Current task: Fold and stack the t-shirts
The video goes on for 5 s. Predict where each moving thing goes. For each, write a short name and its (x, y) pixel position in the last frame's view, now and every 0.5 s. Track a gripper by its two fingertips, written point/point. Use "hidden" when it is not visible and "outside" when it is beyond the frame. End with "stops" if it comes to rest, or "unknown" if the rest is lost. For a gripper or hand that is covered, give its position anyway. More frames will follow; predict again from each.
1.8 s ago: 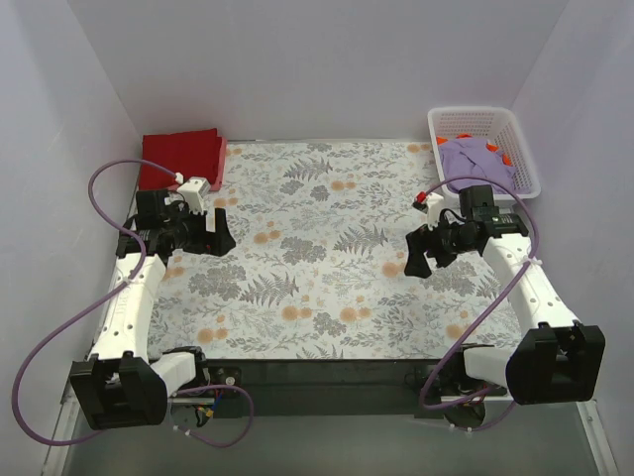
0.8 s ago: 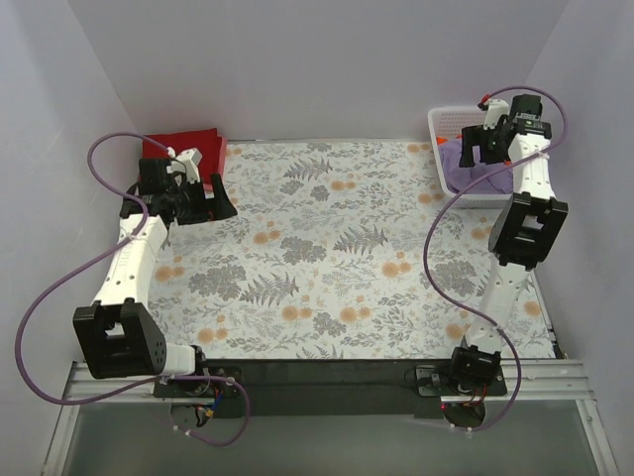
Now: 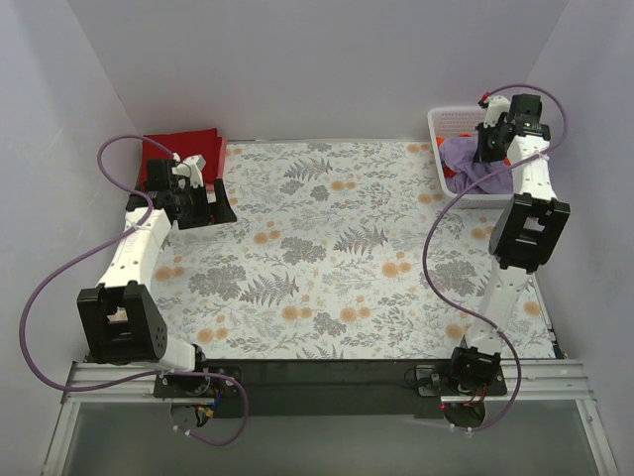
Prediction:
purple t-shirt: (477, 166) (470, 125) (385, 162) (306, 247) (291, 283) (292, 283) (295, 282) (300, 280) (306, 280) (314, 279) (320, 278)
robot's left gripper: (208, 223)/(236, 218) (208, 216)/(237, 211) (212, 199)/(240, 195) (216, 199)/(242, 202) (222, 256)/(245, 265) (212, 274)/(235, 283) (241, 243)/(242, 243) (254, 178)/(272, 183) (241, 294)/(257, 304) (240, 279)/(241, 279) (226, 270)/(227, 270)
robot's right gripper: (477, 158)/(477, 158) (500, 90)/(500, 90) (411, 93)/(411, 93) (363, 228)/(378, 206) (349, 272)/(359, 256) (346, 284)/(356, 269) (349, 294)/(349, 294) (347, 260)/(354, 248) (347, 251)/(356, 241) (390, 271)/(390, 271) (379, 255)/(384, 246)

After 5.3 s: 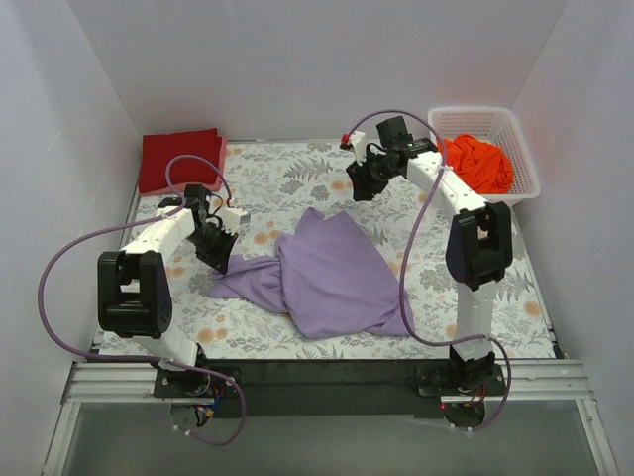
purple t-shirt: (322, 279) (322, 279) (322, 279) (341, 276) (342, 281) stops
robot's left gripper: (225, 272)/(226, 273) (226, 272)/(227, 272) (226, 271)/(227, 272) (212, 279)/(213, 280) (213, 263)/(223, 270) (276, 221)/(288, 226) (314, 218)/(318, 219) (274, 207)/(275, 207) (287, 208)/(299, 210) (296, 193)/(304, 197) (306, 212)/(316, 220)
robot's right gripper: (354, 200)/(361, 192) (336, 213)/(346, 201) (342, 217)/(342, 217) (427, 226)/(427, 226) (460, 279)/(460, 279) (458, 277)/(458, 277) (461, 275)/(461, 275) (451, 266)/(451, 266) stops

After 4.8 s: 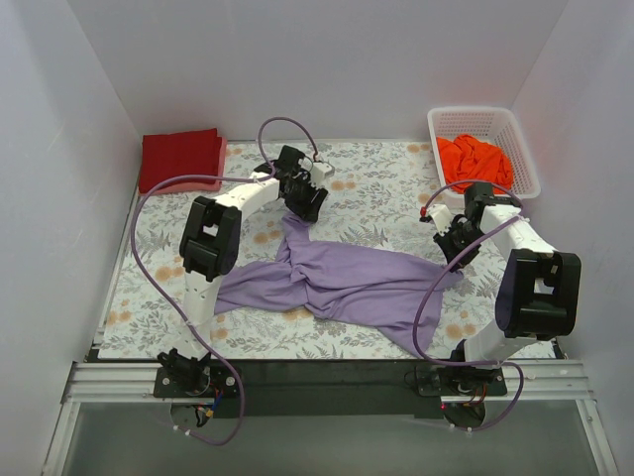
purple t-shirt: (340, 284) (340, 284) (338, 261) (342, 265) (342, 270) (341, 271) (341, 271) (341, 271) (341, 271) (342, 270) (347, 266)
robot's left gripper: (306, 212)/(316, 221) (307, 205)/(308, 206) (235, 160)/(236, 160) (247, 213)/(249, 213) (252, 198)/(270, 203) (262, 226)/(270, 231) (269, 215)/(274, 222) (267, 229)/(272, 236) (259, 229)/(265, 237) (259, 238)/(260, 240) (246, 213)/(246, 213)
robot's right gripper: (451, 269)/(451, 269) (450, 269)/(450, 269) (454, 227)/(454, 227) (455, 231)/(455, 231) (454, 242)/(454, 242) (454, 242)/(454, 242) (455, 243)/(455, 243) (455, 245)/(455, 245) (455, 246)/(455, 246) (455, 245)/(455, 245) (457, 203)/(457, 203)

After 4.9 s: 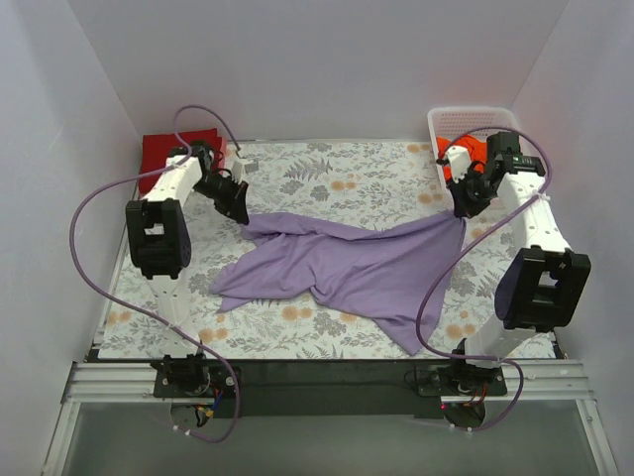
purple t-shirt: (347, 267) (347, 262) (347, 257) (347, 256) (347, 251) (351, 212) (355, 158) (350, 204) (344, 251) (333, 277) (322, 269)
robot's left gripper: (249, 222)/(249, 222) (251, 203)/(252, 204) (259, 225)/(264, 226) (250, 224)/(259, 229) (255, 237)/(258, 239) (231, 153)/(233, 154) (154, 66)/(157, 66) (3, 88)/(8, 88) (104, 104)/(107, 104) (203, 186)/(204, 187) (224, 154)/(228, 156)
robot's right gripper: (456, 214)/(456, 214) (455, 187)/(455, 187) (452, 196)/(452, 196) (450, 200)/(450, 200) (450, 202)/(450, 202) (465, 136)/(465, 136) (517, 59)/(517, 59) outside (536, 85)/(536, 85) (421, 181)/(421, 181) (414, 162)/(416, 160)

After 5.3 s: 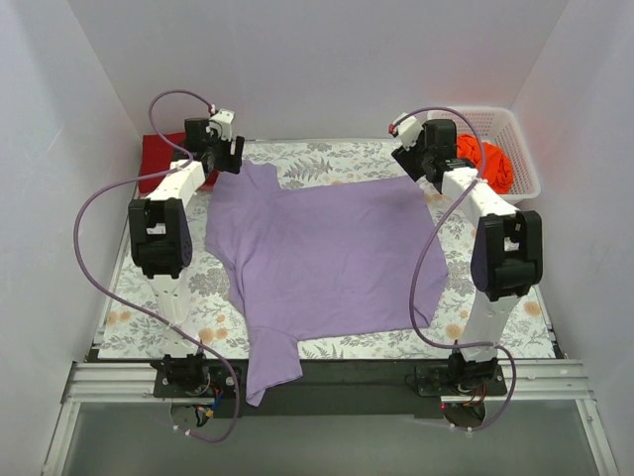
purple t-shirt: (321, 262) (321, 262) (321, 262) (321, 262) (321, 262) (316, 262) (314, 256) (312, 231) stops
robot's left gripper: (219, 157)/(241, 163) (229, 243)/(236, 246) (227, 292)/(233, 294) (237, 296)/(242, 299) (227, 303)/(231, 305) (190, 289)/(196, 293) (209, 273)/(216, 276) (217, 262)/(224, 263) (221, 221)/(232, 224) (223, 260)/(235, 263) (220, 261)/(234, 263)
robot's right gripper: (411, 165)/(429, 149) (414, 223)/(418, 218) (418, 263)/(420, 261) (420, 276)/(421, 274) (425, 276)/(426, 275) (427, 276)/(428, 275) (413, 266)/(414, 265) (416, 257)/(417, 256) (418, 219)/(420, 217) (412, 254)/(418, 249) (411, 259)/(414, 256)

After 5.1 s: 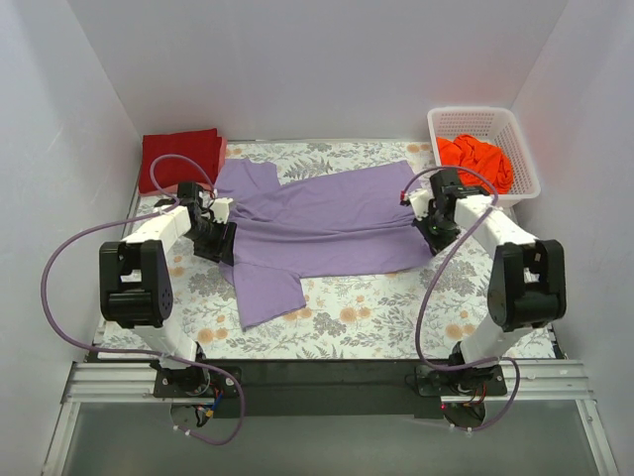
robot's left gripper: (220, 261)/(233, 263) (224, 271)/(235, 277) (224, 285)/(235, 288) (202, 263)/(213, 261) (203, 265)/(213, 264) (232, 283)/(236, 284) (230, 293)/(234, 294) (227, 287)/(230, 288) (235, 290)/(238, 290) (215, 285)/(218, 286) (232, 265)/(235, 267)
robot's right gripper: (434, 253)/(434, 253) (440, 270)/(454, 260) (333, 297)/(335, 281) (294, 312)/(292, 297) (322, 285)/(322, 285) (319, 290)/(319, 290) (306, 298)/(306, 298) (307, 294)/(307, 294) (309, 292)/(309, 292) (305, 299)/(305, 299) (336, 266)/(336, 266)

